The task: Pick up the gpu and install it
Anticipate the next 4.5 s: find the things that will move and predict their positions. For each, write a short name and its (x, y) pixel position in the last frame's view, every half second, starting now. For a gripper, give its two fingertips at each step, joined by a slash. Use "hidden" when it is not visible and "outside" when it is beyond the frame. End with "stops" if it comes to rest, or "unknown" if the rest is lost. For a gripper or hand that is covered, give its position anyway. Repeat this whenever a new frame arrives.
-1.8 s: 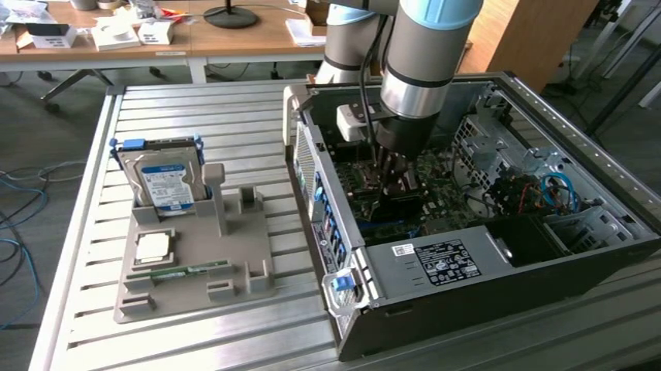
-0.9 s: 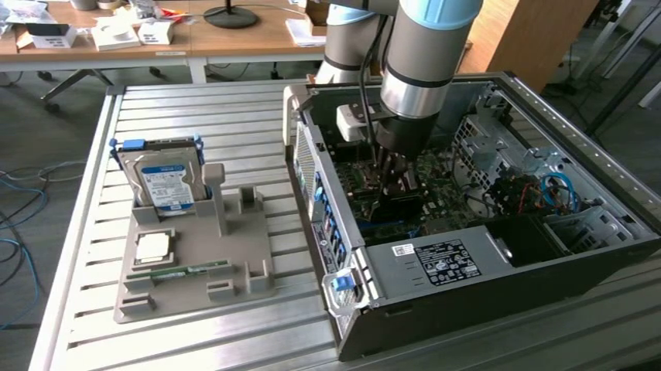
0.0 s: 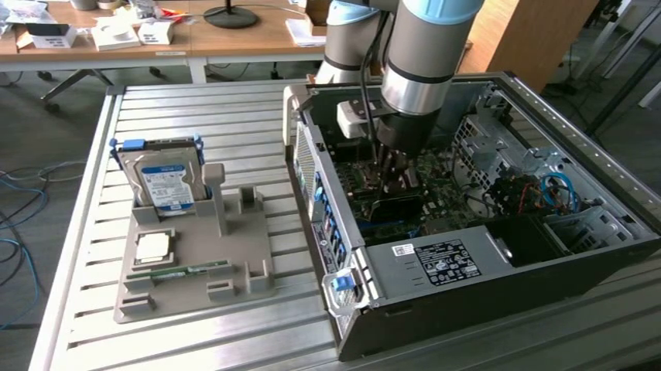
gripper: (383, 195)/(384, 195) (385, 191)/(385, 191) (386, 187)/(386, 187) (388, 182)/(388, 182) (389, 178)/(389, 178) (390, 174)/(390, 174) stops

